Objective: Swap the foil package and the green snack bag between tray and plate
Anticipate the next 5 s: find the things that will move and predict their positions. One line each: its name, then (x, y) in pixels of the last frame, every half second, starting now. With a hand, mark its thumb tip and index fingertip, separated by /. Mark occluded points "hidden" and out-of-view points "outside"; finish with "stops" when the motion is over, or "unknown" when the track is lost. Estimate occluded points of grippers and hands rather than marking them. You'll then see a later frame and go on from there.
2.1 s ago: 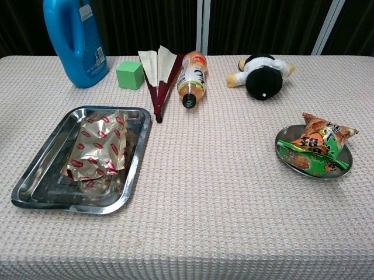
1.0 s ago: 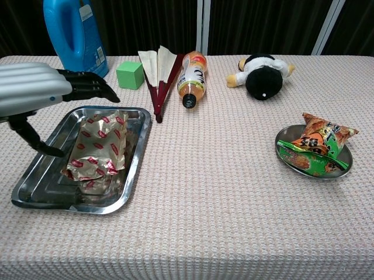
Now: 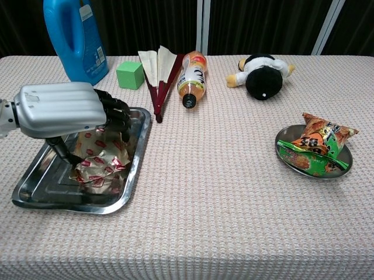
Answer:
gold foil package: (100, 149) (101, 150) (108, 143) (121, 142) (126, 129) (143, 124) (183, 138) (217, 180) (226, 202) stops
left robot hand: (82, 162)/(126, 140) (92, 159)/(114, 143) (96, 146)/(112, 130) (103, 141)/(123, 124) (103, 128)/(124, 110) (121, 122)/(141, 101) (161, 136)/(181, 113) (178, 153)/(225, 107) (98, 125)/(144, 58) (19, 92)/(47, 17) outside

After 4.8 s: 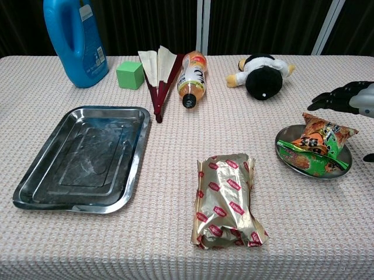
gold foil package: (226, 202) (226, 202) (227, 202) (228, 202) (228, 202) (228, 202) (228, 202) (230, 202) (238, 211) (265, 168) (301, 145)
green snack bag: (317, 146) (321, 151) (308, 113) (261, 107) (236, 115) stops
right robot hand: (364, 159)/(309, 108) (346, 155)/(320, 129) (326, 116)/(318, 96) (271, 108)/(263, 85) (243, 122)/(197, 66) (274, 159)/(195, 121) (270, 186)/(183, 162) (264, 194)/(183, 175) (269, 195)/(218, 183) (300, 157)/(256, 139) (333, 141)/(297, 118)

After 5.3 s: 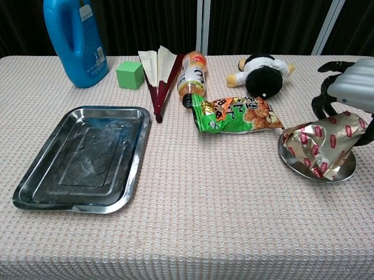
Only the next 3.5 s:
green snack bag: (236, 115) (236, 115) (236, 115) (236, 115) (236, 115) (232, 117) (217, 99) (133, 92)
left robot hand: outside outside (77, 131)/(112, 59) (138, 137)/(177, 72) (199, 138)/(236, 82) (218, 133)/(239, 95) (212, 114)/(217, 90) (134, 107)/(130, 87)
right robot hand: (352, 143)/(324, 120) (354, 137)/(302, 89) outside outside outside outside outside outside

